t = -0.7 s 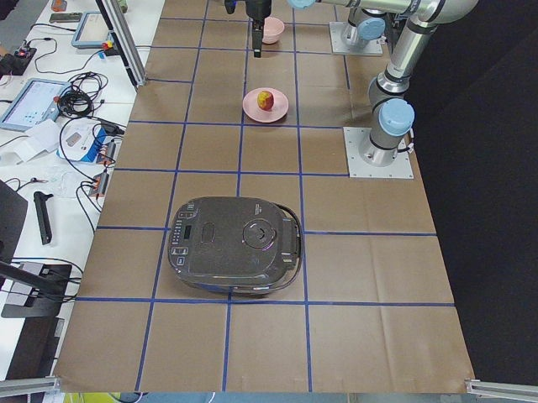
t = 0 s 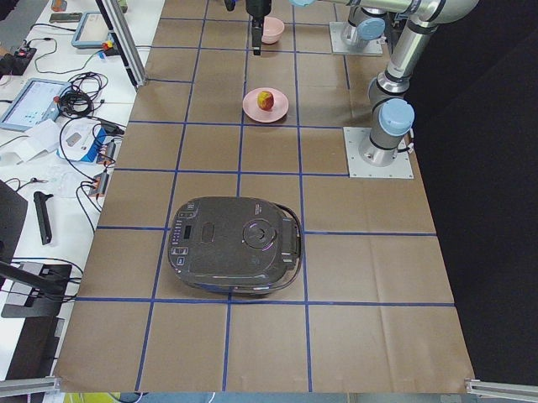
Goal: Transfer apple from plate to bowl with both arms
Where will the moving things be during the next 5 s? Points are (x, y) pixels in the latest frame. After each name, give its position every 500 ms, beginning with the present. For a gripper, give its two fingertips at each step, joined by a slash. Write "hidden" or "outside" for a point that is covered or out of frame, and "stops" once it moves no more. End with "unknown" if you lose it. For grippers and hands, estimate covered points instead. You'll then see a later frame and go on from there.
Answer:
red-yellow apple: (266, 100) (266, 100) (266, 100) (266, 100) (266, 100) (264, 96) (262, 92) (263, 80) (265, 63) (267, 47) (269, 52)
pink bowl: (270, 30) (270, 30) (270, 30) hidden hidden hidden hidden hidden hidden (272, 56) (272, 56)
left gripper: (256, 55)/(257, 44) (257, 68)/(257, 56) (258, 81)/(257, 68) (260, 92)/(260, 80) (262, 102)/(263, 90) (262, 100)/(262, 88) (261, 97)/(262, 85) (262, 87)/(263, 75) (266, 70)/(265, 58) (269, 55)/(267, 43) (273, 54)/(271, 42)
right gripper: outside outside outside outside (268, 21)/(267, 13) (269, 30)/(267, 23) (269, 39)/(268, 33) outside outside outside outside

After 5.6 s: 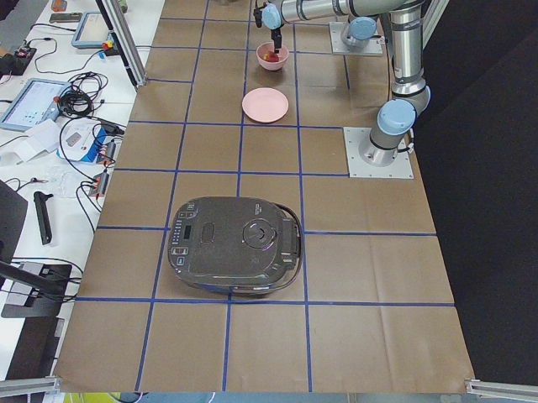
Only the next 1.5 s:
left gripper: (277, 53)/(276, 42) (273, 52)/(272, 40) (268, 50)/(269, 39) (265, 50)/(266, 38)

